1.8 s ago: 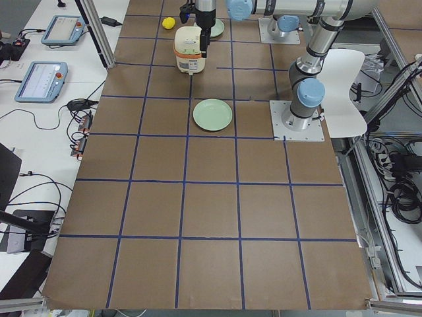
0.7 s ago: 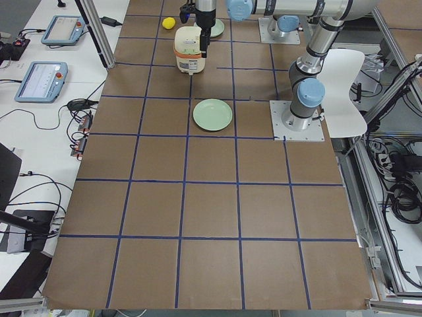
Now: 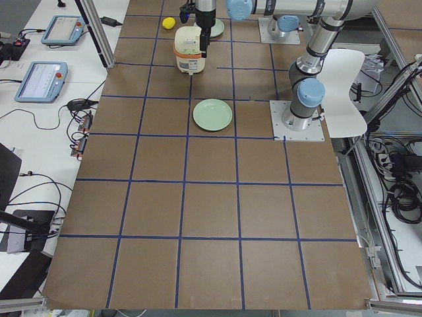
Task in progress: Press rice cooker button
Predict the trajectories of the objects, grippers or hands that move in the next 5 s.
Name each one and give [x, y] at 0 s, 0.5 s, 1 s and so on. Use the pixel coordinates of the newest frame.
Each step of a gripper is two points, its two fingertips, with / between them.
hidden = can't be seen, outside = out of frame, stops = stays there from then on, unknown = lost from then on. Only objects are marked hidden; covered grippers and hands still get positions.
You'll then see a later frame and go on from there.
robot's right gripper: outside outside outside outside [204, 1]/[204, 1] [198, 8]/[198, 8] [193, 12]/[193, 11] [192, 11]/[192, 11] [192, 15]/[192, 15] [192, 22]/[192, 22] [192, 25]/[192, 25]

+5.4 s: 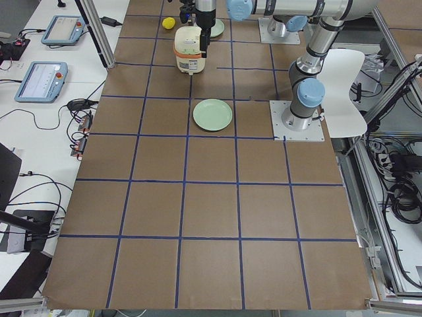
robot's right gripper: [191, 27]/[191, 27] [191, 29]/[191, 29] [191, 30]/[191, 30] [191, 32]/[191, 31] [190, 29]/[190, 29] [190, 23]/[190, 23] [192, 12]/[193, 7] outside outside outside outside

